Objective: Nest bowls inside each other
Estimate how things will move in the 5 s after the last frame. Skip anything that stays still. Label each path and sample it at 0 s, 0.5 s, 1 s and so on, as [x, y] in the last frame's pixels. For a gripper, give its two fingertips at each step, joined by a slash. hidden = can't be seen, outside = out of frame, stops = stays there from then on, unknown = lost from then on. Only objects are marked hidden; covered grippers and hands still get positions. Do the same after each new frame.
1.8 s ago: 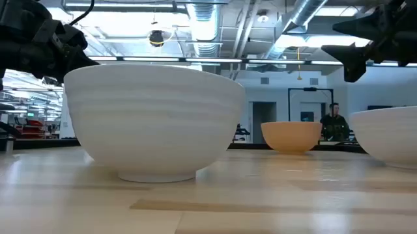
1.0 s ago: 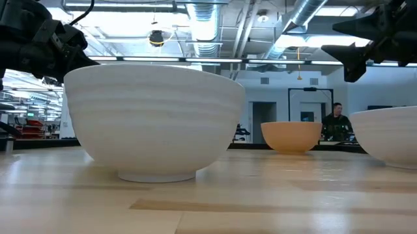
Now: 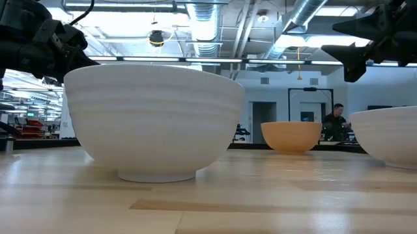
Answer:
robot's left gripper: [114, 76]/[114, 76] [115, 77]/[115, 77] [101, 2]/[101, 2] outside [99, 14]/[99, 14] [118, 47]/[118, 47] [119, 52]/[119, 52] [119, 68]/[121, 58] [122, 72]/[124, 56] [122, 69]/[124, 53] [128, 70]/[132, 55]
robot's right gripper: [332, 29]/[321, 49] [332, 29]/[321, 49] [332, 29]/[321, 49] [332, 29]/[321, 49] [332, 29]/[321, 49] [332, 30]/[321, 49] [331, 33]/[321, 52] [331, 33]/[321, 52] [329, 26]/[320, 46] [337, 1]/[328, 25] [317, 44]/[321, 60]

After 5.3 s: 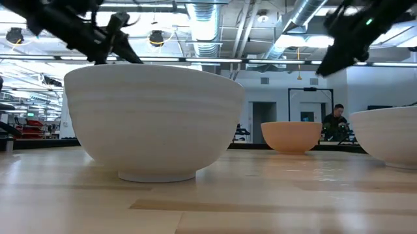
robot's left gripper: [139, 80]/[146, 68] [136, 80]/[141, 73] [111, 105]/[107, 104] [125, 104]/[116, 106] [124, 118]/[109, 121] [131, 119]/[122, 122] [134, 126]/[127, 128] [135, 126]/[134, 127] [165, 124]/[165, 124] [183, 122]/[183, 122] [185, 111]/[185, 111]
robot's right gripper: [316, 78]/[322, 79] [297, 86]/[303, 87] [294, 95]/[300, 96] [291, 95]/[299, 96] [287, 93]/[297, 96] [277, 94]/[289, 98] [274, 91]/[286, 97] [274, 91]/[286, 96] [271, 85]/[283, 90] [277, 89]/[289, 93] [279, 91]/[291, 95]

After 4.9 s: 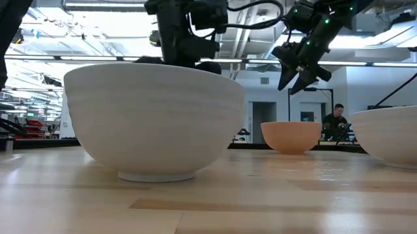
white ribbed bowl: hidden [218, 134] [228, 134] [232, 135] stops
robot's left gripper: [187, 113]/[187, 113] [184, 121]/[182, 121] [203, 108]/[192, 109] [192, 81]/[188, 80] [155, 93]/[148, 92] [148, 105]/[139, 105] [142, 117]/[133, 117] [137, 121]/[132, 121] [140, 121]/[139, 121] [135, 127]/[135, 127] [142, 122]/[139, 122]

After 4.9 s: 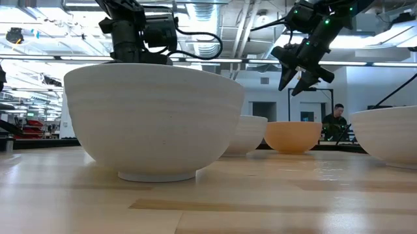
white ribbed bowl: [231, 136] [231, 136] [231, 136] [231, 136] [231, 136] [231, 136] [233, 136] [233, 136] [230, 136] [223, 136] [217, 135]
pale green bowl: hidden hidden [108, 131] [140, 113] [172, 95] [201, 85] [215, 86] [225, 91] [229, 104] [225, 117] [218, 127]
robot's left gripper: [141, 122]/[140, 122] [145, 123]/[139, 123] [134, 130]/[134, 130] [164, 97]/[164, 97] [188, 95]/[188, 95] [207, 86]/[207, 86] [221, 89]/[221, 89] [231, 96]/[231, 96] [231, 109]/[231, 109] [218, 115]/[218, 115] [222, 115]/[221, 114]
robot's right gripper: [279, 91]/[293, 96] [279, 91]/[293, 96] [279, 91]/[293, 96] [280, 91]/[293, 96] [284, 94]/[297, 98] [288, 92]/[302, 94] [298, 50]/[310, 60] [298, 49]/[309, 59] [299, 50]/[310, 60] [299, 50]/[310, 60] [301, 52]/[312, 62]

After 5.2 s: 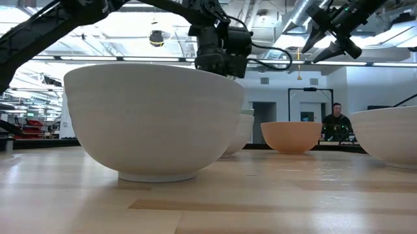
white ribbed bowl: [154, 122] [154, 122] [154, 122] [154, 122] [154, 122] [154, 122] [154, 122] [155, 121] [159, 114] [176, 88] [195, 69]
robot's left gripper: [216, 114]/[215, 111] [216, 108]/[215, 106] [216, 71]/[217, 70] [166, 70]/[165, 68] [140, 62]/[136, 50] [144, 99]/[140, 91] [147, 105]/[145, 96] [146, 117]/[146, 109] [153, 133]/[153, 131] [177, 109]/[177, 109] [199, 75]/[199, 75]
robot's right gripper: [302, 54]/[314, 63] [302, 54]/[314, 64] [303, 61]/[315, 69] [296, 61]/[308, 70] [294, 61]/[306, 68] [297, 63]/[308, 69] [297, 63]/[308, 69] [297, 63]/[308, 69] [298, 64]/[309, 70] [300, 66]/[312, 71] [301, 66]/[313, 72]

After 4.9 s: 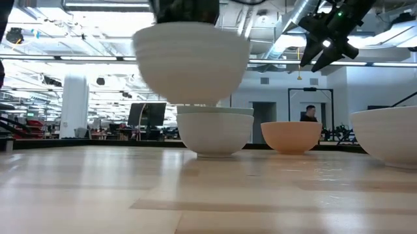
white ribbed bowl: [192, 63] [204, 87] [211, 101] [221, 94] [226, 107] [221, 107] [220, 110] [221, 116] [221, 120] stops
white ribbed bowl: [216, 135] [217, 135] [218, 135] [227, 136] [227, 136] [223, 135] stops
pale green bowl: [216, 128] [217, 127] [218, 126] [227, 129] [227, 129] [223, 128] [222, 128] stops
robot's left gripper: [193, 77]/[193, 77] [201, 85]/[201, 85] [209, 94]/[209, 94] [217, 87]/[217, 86] [223, 96]/[223, 96] [216, 102]/[216, 102] [214, 102]/[214, 101] [216, 110]/[217, 110] [224, 97]/[228, 95] [230, 72]/[234, 68] [219, 77]/[222, 74]
robot's right gripper: [301, 66]/[313, 72] [301, 66]/[312, 72] [301, 66]/[313, 72] [300, 66]/[313, 72] [300, 66]/[313, 72] [300, 66]/[313, 73] [300, 66]/[313, 73] [300, 66]/[313, 73] [300, 66]/[313, 73] [308, 98]/[322, 100] [303, 110]/[316, 112]

